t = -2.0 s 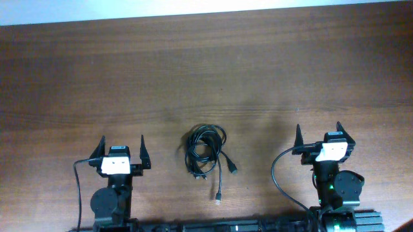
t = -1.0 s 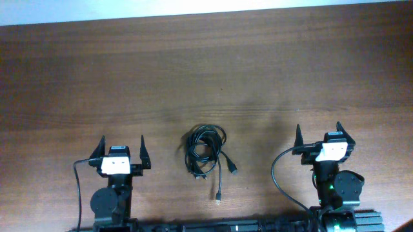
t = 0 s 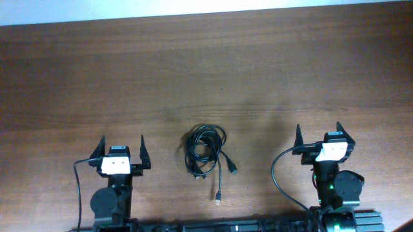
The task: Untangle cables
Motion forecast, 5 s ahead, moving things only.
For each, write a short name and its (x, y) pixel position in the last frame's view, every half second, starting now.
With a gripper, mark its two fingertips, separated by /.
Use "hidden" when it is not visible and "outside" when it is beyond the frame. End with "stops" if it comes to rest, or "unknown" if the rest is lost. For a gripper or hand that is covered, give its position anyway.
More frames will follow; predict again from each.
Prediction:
robot's left gripper: (105, 137)/(141, 136) (105, 137)/(141, 136) (110, 136)/(145, 137) (116, 121)/(151, 124) (148, 109)/(177, 119) (171, 118)/(197, 132) (174, 134)/(199, 147) (179, 141)/(202, 154) (182, 143)/(205, 155) (182, 144)/(201, 152) (179, 142)/(196, 149)

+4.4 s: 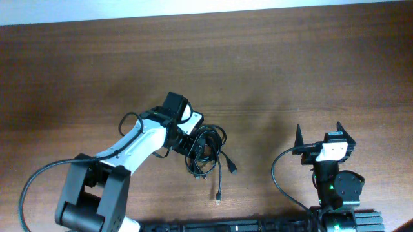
tangled black cable bundle: (206, 152) (205, 151) (204, 150) (203, 150) (212, 120) (223, 122) (219, 131) (218, 137) (219, 135) (231, 137) (245, 132)
robot's left gripper: (180, 144)/(202, 153) (179, 142)/(197, 149) (189, 142)/(193, 144) (191, 136)/(195, 138) (193, 106)/(197, 108) (206, 108)/(209, 111) (211, 111)/(212, 114) (217, 120)/(217, 124) (217, 111)/(217, 114) (228, 119)/(228, 122) (248, 119)/(248, 122)
robot's right gripper: (299, 126)/(335, 124) (299, 126)/(335, 124) (299, 126)/(335, 124) (299, 126)/(335, 124) (299, 126)/(335, 124) (301, 125)/(337, 124) (286, 128)/(321, 118) (289, 121)/(322, 112) (260, 118)/(276, 96) (259, 137)/(265, 107) (259, 136)/(261, 112)

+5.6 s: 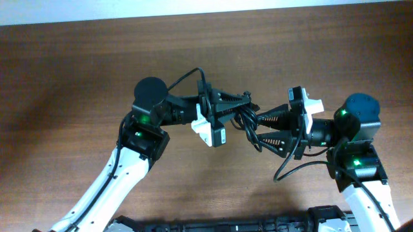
tangled black cable bundle: (248, 121) (244, 133) (246, 133) (244, 134) (250, 136) (253, 132) (252, 123) (253, 121) (250, 120) (245, 126) (256, 127)
robot's left gripper: (249, 103)/(249, 106) (246, 120)/(245, 122) (248, 120)/(248, 122) (243, 118)/(242, 120) (248, 119)/(248, 122) (253, 110)/(253, 112) (252, 99)/(252, 101) (250, 92)/(250, 94) (251, 97)/(251, 100) (249, 106)/(249, 109) (257, 103)/(257, 105)
robot's right gripper: (252, 136)/(252, 120) (252, 139)/(251, 124) (252, 138)/(253, 112) (257, 127)/(262, 103) (257, 128)/(261, 104) (253, 129)/(258, 103) (254, 125)/(260, 99) (261, 129)/(264, 103) (261, 131)/(263, 105) (263, 129)/(265, 103) (264, 129)/(266, 103)

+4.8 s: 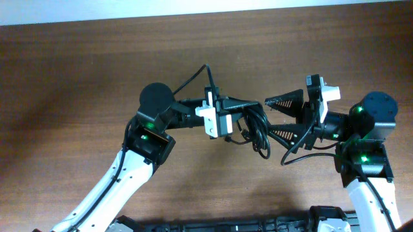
tangled black cable bundle: (256, 128) (257, 123) (259, 121) (269, 128) (268, 127) (263, 124) (262, 110) (265, 112) (268, 117) (270, 123) (262, 121)
robot's left gripper: (257, 105)/(257, 107) (255, 94)/(256, 97) (261, 98)/(261, 100) (268, 107)/(268, 109) (266, 106)/(266, 109) (255, 109)/(256, 111) (252, 91)/(252, 93) (255, 92)/(256, 94) (261, 99)/(261, 101) (262, 108)/(262, 110) (259, 109)/(259, 111)
robot's right gripper: (264, 129)/(266, 103) (264, 128)/(266, 102) (264, 130)/(266, 104) (263, 122)/(265, 105) (262, 108)/(271, 98) (297, 82)/(313, 81) (282, 101)/(291, 91) (280, 113)/(284, 99) (266, 114)/(271, 97) (268, 98)/(281, 90) (278, 88)/(296, 85)

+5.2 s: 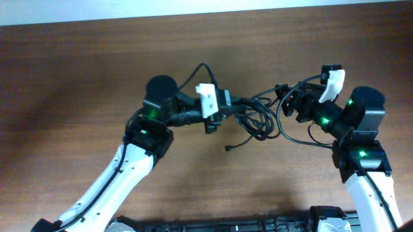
tangled black cable bundle: (257, 118) (247, 115) (246, 115) (256, 121) (257, 123) (256, 123) (256, 123) (257, 122) (257, 121) (258, 120) (261, 123)
robot's left gripper: (247, 102)/(247, 104) (233, 98)/(234, 100) (234, 98)/(234, 100) (246, 102)/(247, 104) (246, 105)/(247, 106) (246, 105)/(246, 107) (243, 101)/(243, 103) (242, 101)/(243, 103) (249, 104)/(249, 106) (250, 104)/(250, 106) (257, 111)/(257, 113)
robot's right gripper: (279, 87)/(299, 85) (276, 90)/(295, 86) (266, 109)/(275, 92) (266, 116)/(271, 96) (267, 116)/(273, 90) (268, 105)/(279, 80) (268, 105)/(279, 79) (267, 117)/(274, 87) (264, 112)/(272, 83) (263, 101)/(274, 78) (265, 94)/(278, 72)

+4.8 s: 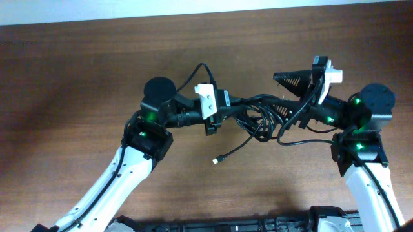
tangled black cable bundle: (258, 119) (265, 127) (267, 131) (254, 120) (252, 118) (251, 117) (252, 115) (252, 117) (259, 121) (264, 124) (265, 121)
robot's left gripper: (250, 105)/(250, 106) (266, 125)/(266, 127) (255, 113)/(255, 115) (245, 103)/(245, 104) (243, 103)/(244, 104) (243, 101)/(243, 103) (240, 96)/(241, 98) (243, 102)/(244, 103) (251, 105)/(251, 107) (256, 108)/(256, 110) (259, 106)/(260, 108)
robot's right gripper: (264, 99)/(275, 76) (269, 83)/(286, 68) (268, 84)/(284, 65) (264, 98)/(276, 71) (264, 101)/(277, 68) (264, 104)/(275, 70) (264, 106)/(274, 72) (265, 106)/(276, 72) (266, 106)/(276, 71) (267, 104)/(278, 69) (268, 98)/(282, 65)

